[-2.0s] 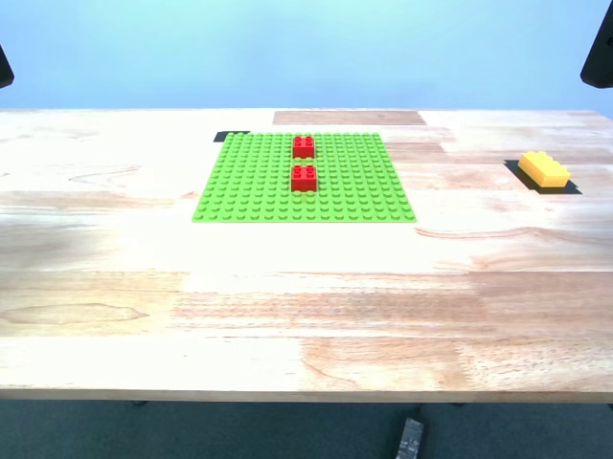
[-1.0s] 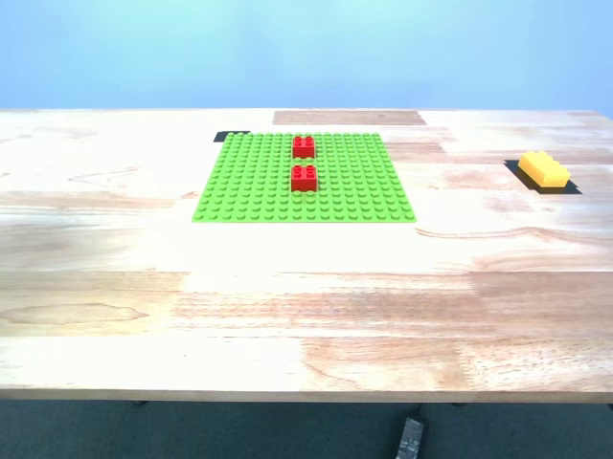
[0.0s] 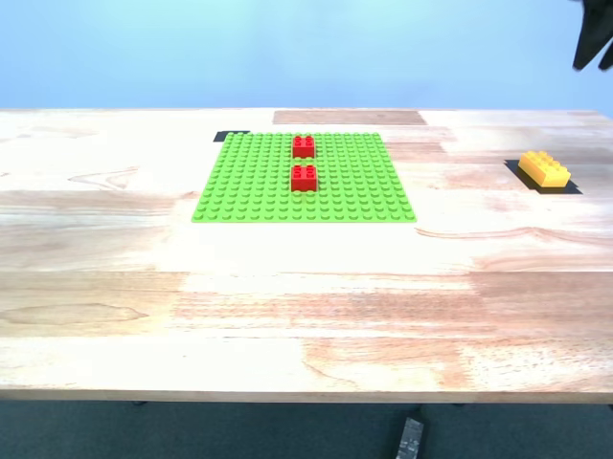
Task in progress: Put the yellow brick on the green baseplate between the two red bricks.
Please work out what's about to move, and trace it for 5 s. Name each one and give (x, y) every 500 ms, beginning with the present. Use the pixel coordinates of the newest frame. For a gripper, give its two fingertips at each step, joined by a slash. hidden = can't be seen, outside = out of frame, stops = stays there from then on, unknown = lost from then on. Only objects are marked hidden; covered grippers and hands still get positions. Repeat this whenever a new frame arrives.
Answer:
yellow brick: (544, 169) (544, 169) (544, 169) (541, 167) (538, 164) (480, 124) (423, 84) (365, 44) (325, 114) (304, 146) (301, 152)
right gripper: (577, 68)/(601, 68) (546, 115)/(586, 115) (537, 152)/(578, 151) (533, 164)/(568, 160) (529, 171)/(557, 164) (476, 134)/(495, 124) (424, 96)/(432, 84) (372, 58)/(370, 45) (333, 126)/(331, 112) (312, 158)/(311, 143) (309, 163)/(309, 148)

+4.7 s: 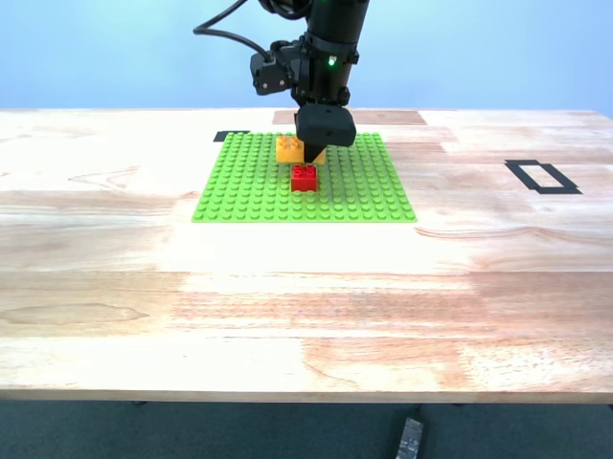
yellow brick: (301, 149) (302, 153) (303, 157) stops
right gripper: (308, 162)/(308, 146) (310, 163)/(309, 149) (311, 165)/(310, 151) (312, 167)/(311, 153) (305, 145)/(305, 134) (303, 138)/(303, 131) (304, 144)/(304, 140) (305, 156)/(305, 151) (302, 157)/(302, 152) outside outside

